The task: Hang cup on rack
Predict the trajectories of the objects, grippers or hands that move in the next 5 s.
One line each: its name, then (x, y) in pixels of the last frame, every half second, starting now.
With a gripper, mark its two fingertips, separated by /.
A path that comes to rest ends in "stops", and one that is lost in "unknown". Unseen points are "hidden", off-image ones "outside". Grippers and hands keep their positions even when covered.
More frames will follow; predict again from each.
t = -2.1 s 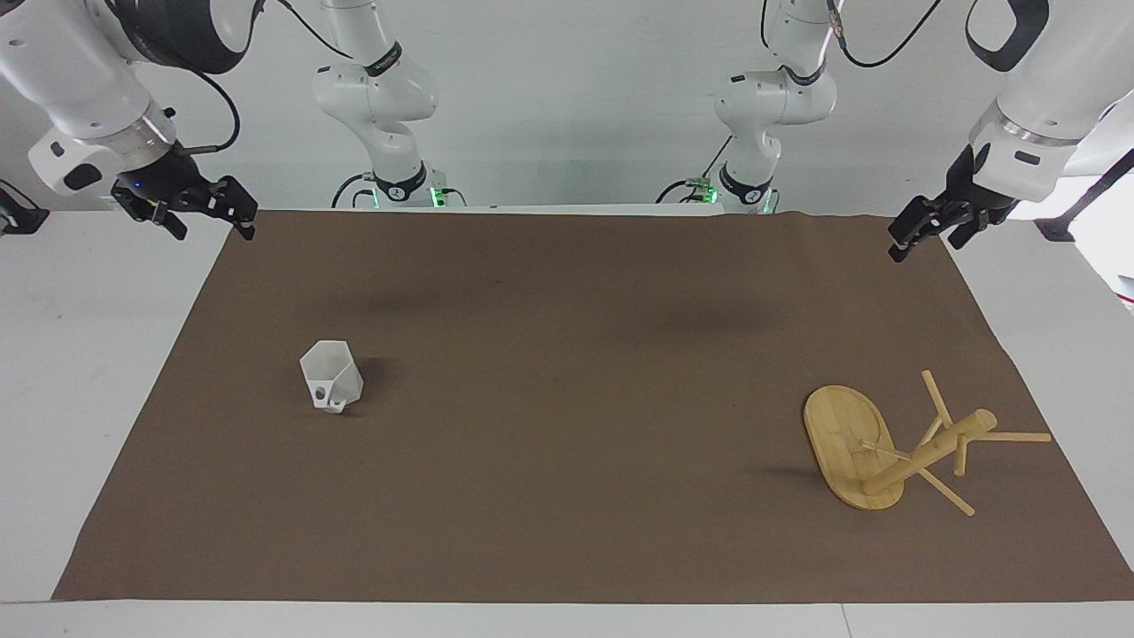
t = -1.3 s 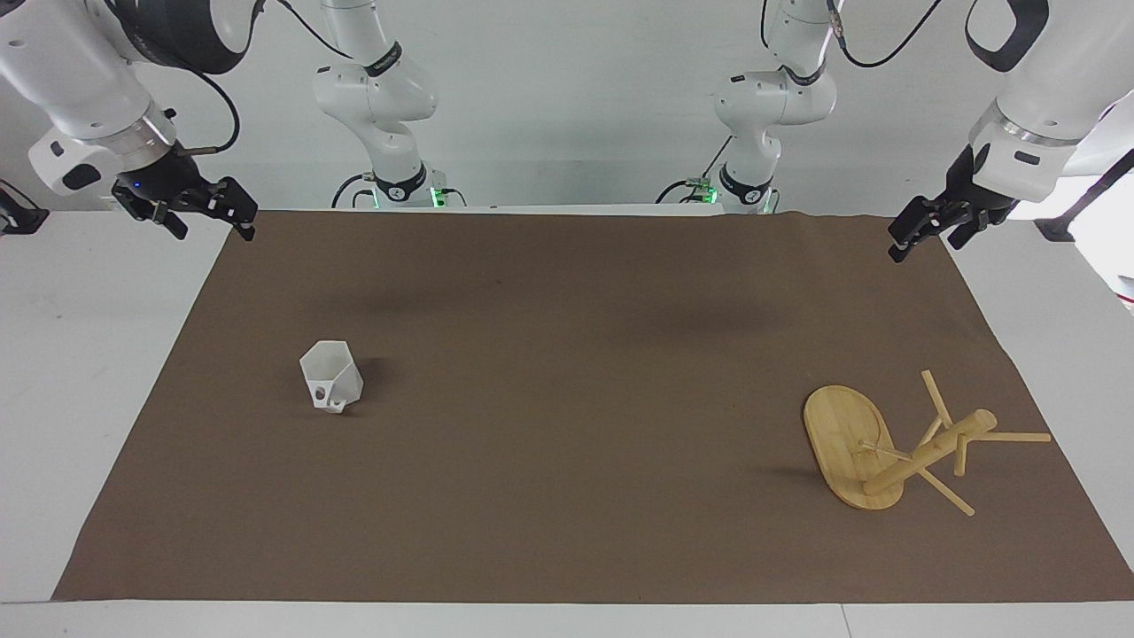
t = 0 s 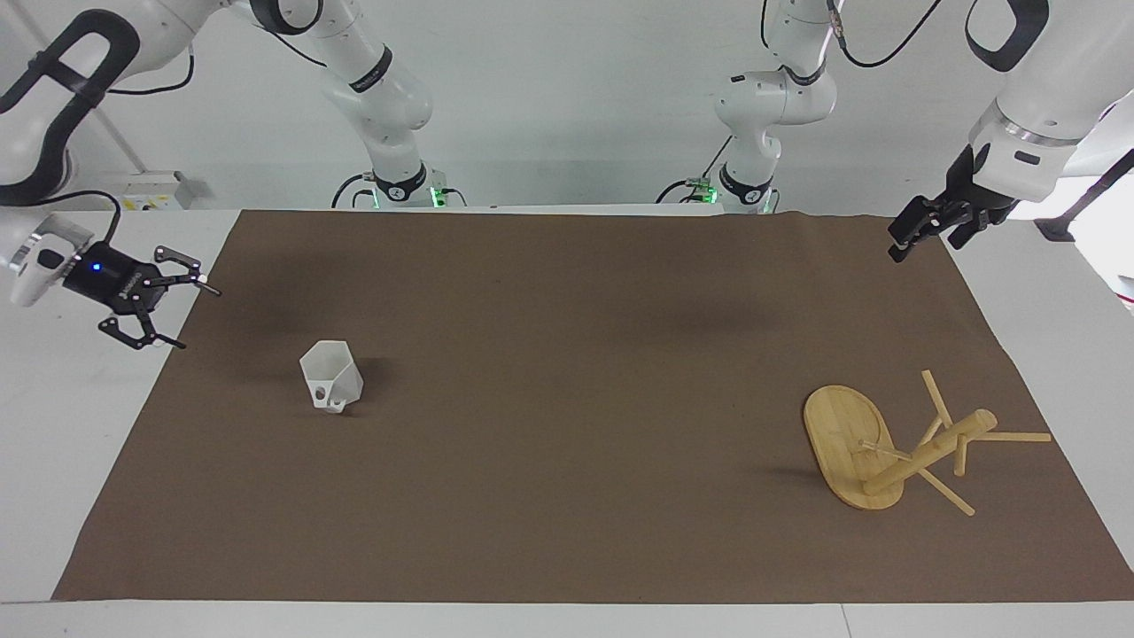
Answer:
white faceted cup: (331, 376) (331, 376) (331, 376) (331, 376) (331, 376) (331, 376) (333, 376) (333, 376) (337, 377) (350, 382) (409, 399)
robot's right gripper: (187, 346)/(219, 298) (249, 370)/(271, 322) (273, 383)/(289, 336) (281, 392)/(299, 346) (295, 399)/(312, 354) (314, 407)/(330, 363) (324, 407)/(338, 363) (331, 404)/(345, 362) (340, 401)/(352, 360) (362, 402)/(372, 369) (417, 430)/(429, 390)

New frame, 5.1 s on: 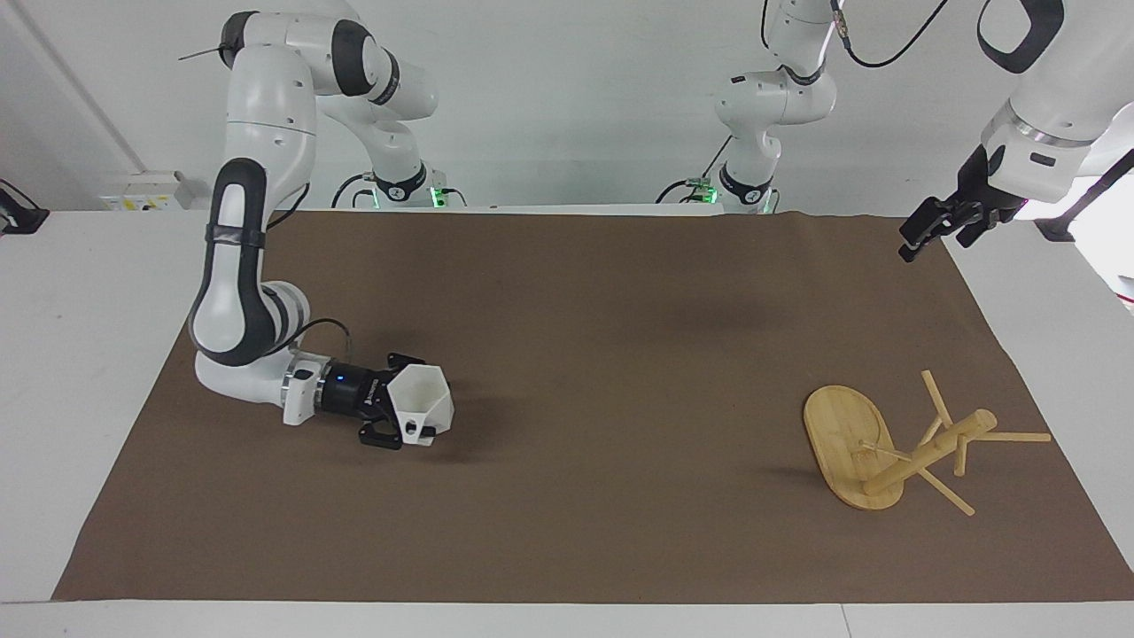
white faceted cup: (422, 402) (571, 389) (623, 367) (649, 351) (649, 351) (646, 353) (645, 359) (678, 368) (742, 371) (783, 394) (819, 421)
robot's left gripper: (910, 255)/(964, 240) (853, 275)/(899, 267) (706, 290)/(758, 289) (666, 320)/(719, 321) (654, 341)/(694, 342) (666, 346)/(672, 346) (667, 351)/(669, 351) (692, 362)/(695, 361) (761, 353)/(762, 353) (785, 379)/(786, 378) (820, 402)/(820, 402)
robot's right gripper: (437, 432)/(449, 391) (583, 425)/(590, 385) (660, 380)/(665, 342) (657, 380)/(661, 345) (659, 378)/(663, 343) (656, 380)/(660, 345) (642, 391)/(649, 346) (531, 409)/(541, 363) (355, 388)/(364, 344) (239, 333)/(256, 284) (224, 298)/(265, 250)

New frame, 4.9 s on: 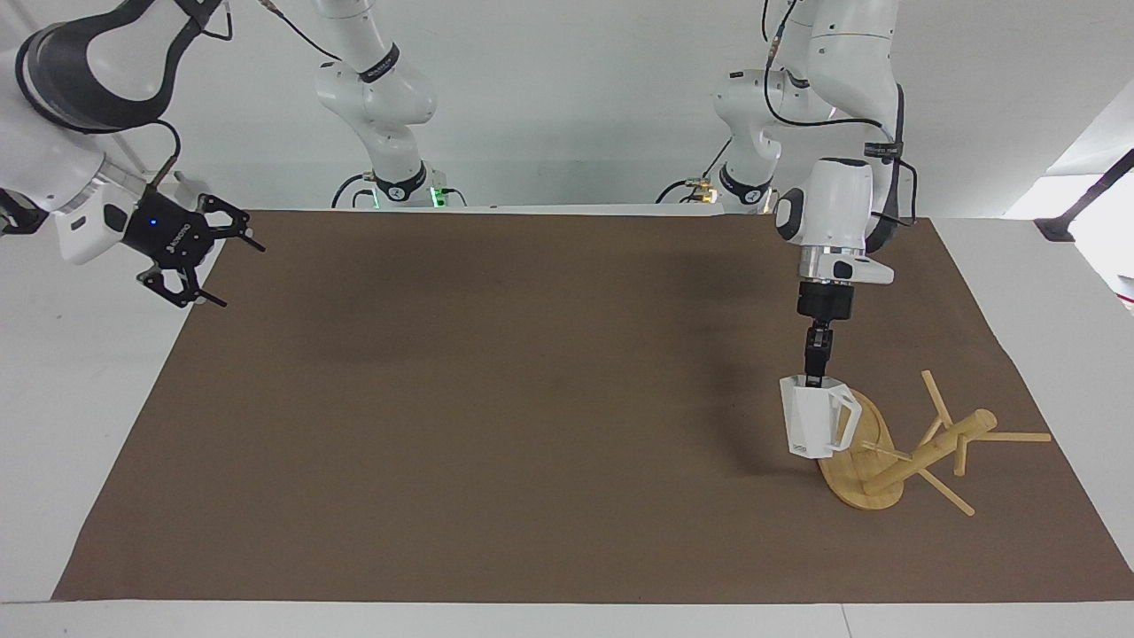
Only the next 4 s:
white faceted cup: (817, 416) (817, 430) (823, 440) (843, 448) (857, 453) (864, 459) (872, 464) stops
robot's left gripper: (815, 399)/(815, 398) (809, 415)/(809, 414) (828, 420)/(829, 419) (842, 430)/(842, 429) (858, 430)/(859, 429) (853, 431)/(856, 423) (854, 377)/(864, 351) (867, 300)/(901, 274) (896, 243)/(953, 236)
robot's right gripper: (225, 303)/(261, 253) (221, 267)/(279, 238) (215, 225)/(278, 218) (209, 215)/(273, 212) (202, 211)/(264, 211) (199, 208)/(261, 209) stops

